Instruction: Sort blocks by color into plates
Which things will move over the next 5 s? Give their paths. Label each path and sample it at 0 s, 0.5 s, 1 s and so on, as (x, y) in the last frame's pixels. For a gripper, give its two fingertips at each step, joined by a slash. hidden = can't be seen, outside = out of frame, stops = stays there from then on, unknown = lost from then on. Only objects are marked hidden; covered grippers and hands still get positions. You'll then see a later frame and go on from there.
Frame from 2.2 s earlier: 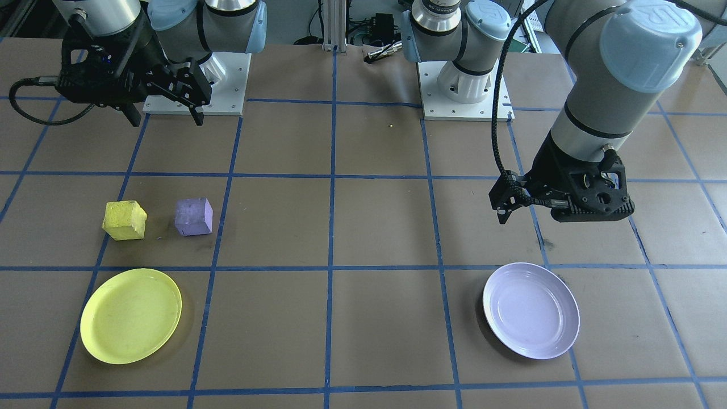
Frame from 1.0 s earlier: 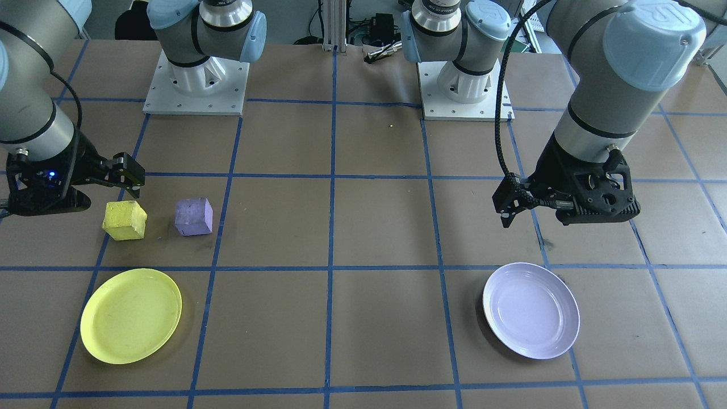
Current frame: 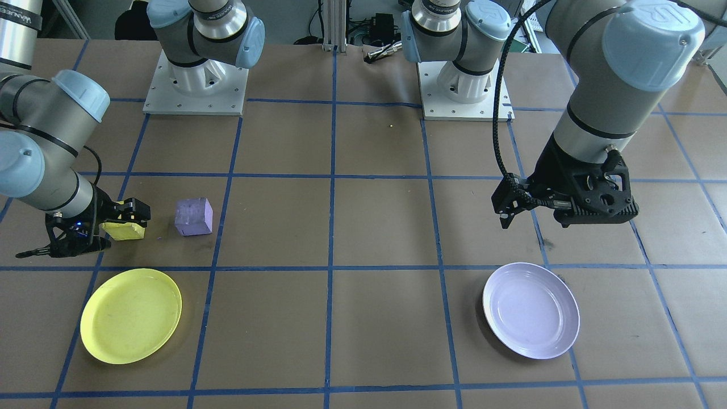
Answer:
yellow foam block: (125, 220) (126, 218) (119, 225) (94, 253) (117, 286) (131, 307) stops
purple foam block: (193, 217) (193, 217) (193, 217) (193, 217) (193, 217) (193, 217) (193, 217) (193, 217) (193, 217) (201, 217) (213, 218)
robot's right gripper: (145, 223)/(101, 230) (137, 215)/(113, 219) (125, 219)/(125, 219) (92, 254)/(92, 254) (136, 304)/(104, 305) (150, 305)/(102, 305) (167, 264)/(116, 265) (201, 214)/(156, 216) (213, 210)/(171, 215) (201, 212)/(196, 213) (195, 217)/(195, 217)

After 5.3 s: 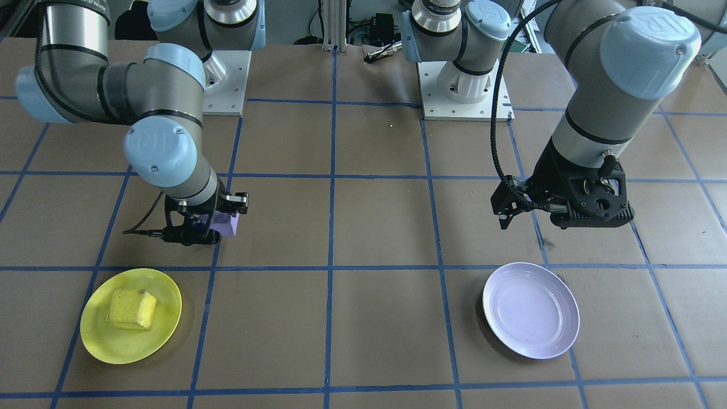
purple foam block: (220, 218) (273, 217) (326, 216) (374, 215) (374, 215) (374, 215) (374, 215) (374, 215) (374, 215) (374, 215) (384, 216)
robot's left gripper: (560, 225)/(505, 225) (559, 226)/(504, 227) (560, 227)/(505, 227) (559, 227)/(504, 227) (555, 228)/(501, 228) (512, 228)/(461, 225) (441, 216)/(396, 207) (409, 212)/(369, 200) (394, 216)/(355, 204) (393, 222)/(355, 210) (382, 220)/(367, 215)
robot's right gripper: (224, 212)/(224, 212) (308, 200)/(308, 200) (375, 205)/(362, 203) (396, 208)/(358, 203) (376, 213)/(333, 211) (265, 210)/(211, 215) (219, 186)/(159, 190) stops

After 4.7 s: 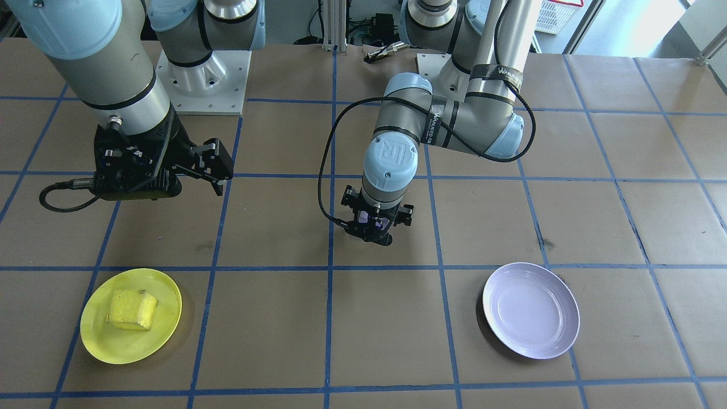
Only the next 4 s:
purple foam block: (374, 215) (392, 217) (411, 219) (432, 223) (472, 256) (513, 289) (547, 317) (550, 323) (552, 327)
robot's left gripper: (393, 222)/(356, 210) (375, 218)/(375, 218) (379, 211)/(379, 211) (431, 232)/(431, 232) (539, 279)/(539, 279) (575, 312)/(535, 305) (576, 315)/(527, 306) (585, 286)/(533, 278) (574, 228)/(521, 229)

